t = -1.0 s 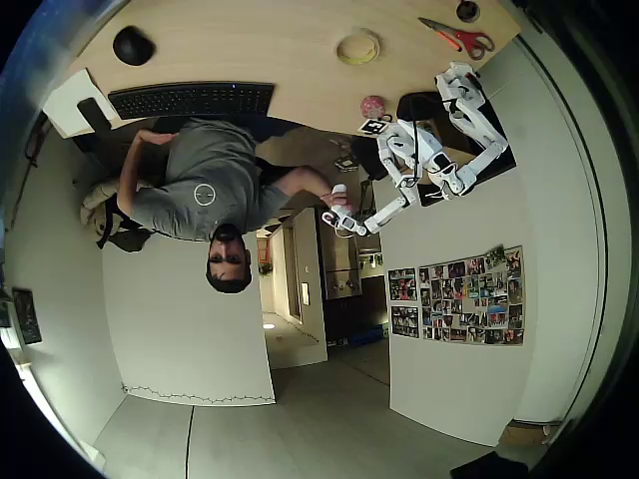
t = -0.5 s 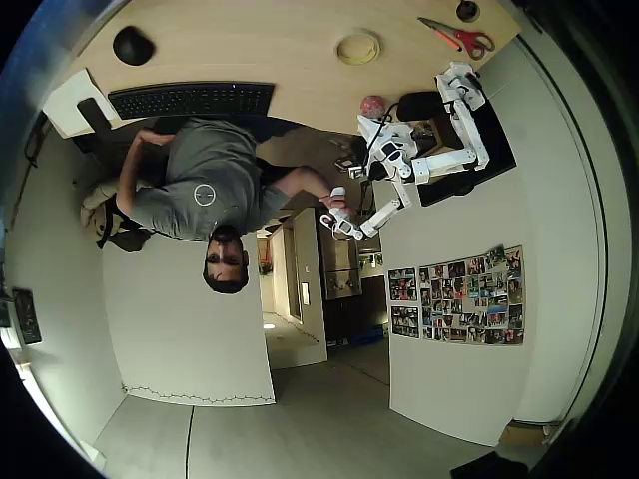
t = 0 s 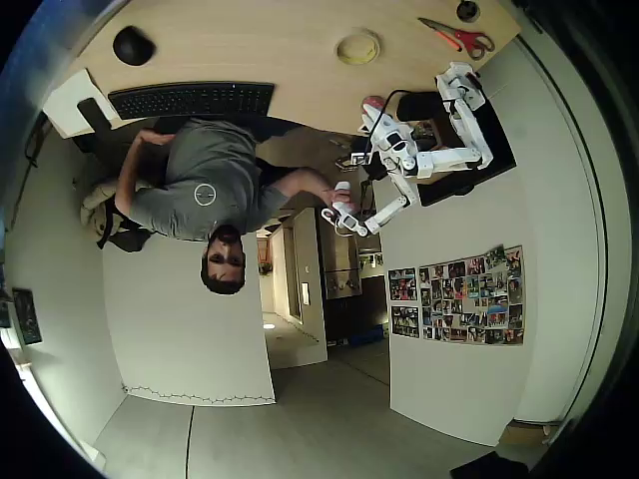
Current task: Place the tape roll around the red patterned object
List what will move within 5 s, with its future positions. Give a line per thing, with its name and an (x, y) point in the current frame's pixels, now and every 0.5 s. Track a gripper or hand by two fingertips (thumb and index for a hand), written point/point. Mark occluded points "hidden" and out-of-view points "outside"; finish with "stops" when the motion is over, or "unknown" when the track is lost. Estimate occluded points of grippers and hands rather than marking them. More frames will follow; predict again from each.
masking tape roll: (357, 47) (357, 47) (357, 47) (357, 47) (357, 47) (357, 47) (356, 50) (359, 71) (366, 117) (371, 129) (374, 119)
white robot gripper: (364, 104)/(362, 114) (382, 127)/(380, 133) (390, 120)/(391, 126) (398, 113)/(401, 119) (390, 82)/(386, 91) (383, 50)/(370, 63) (377, 41)/(366, 50) (375, 61)/(370, 67) (375, 104)/(373, 113) (376, 123)/(374, 135) (376, 125)/(374, 142)
hand on the left: (170, 136)/(177, 135) (170, 136)/(178, 134) (168, 136)/(176, 134) (167, 136)/(174, 135) (166, 136)/(174, 135) (166, 136)/(174, 135) (166, 136)/(174, 135) (166, 136)/(174, 135) (166, 136)/(174, 135) (174, 134)/(182, 134) (187, 132)/(195, 134)
hand on the right: (348, 193)/(329, 213) (375, 208)/(364, 237) (369, 203)/(352, 231) (363, 198)/(340, 225) (346, 181)/(324, 205) (329, 163)/(307, 185) (324, 164)/(306, 183) (334, 178)/(318, 196) (352, 196)/(335, 214) (361, 205)/(342, 224) (362, 207)/(341, 230)

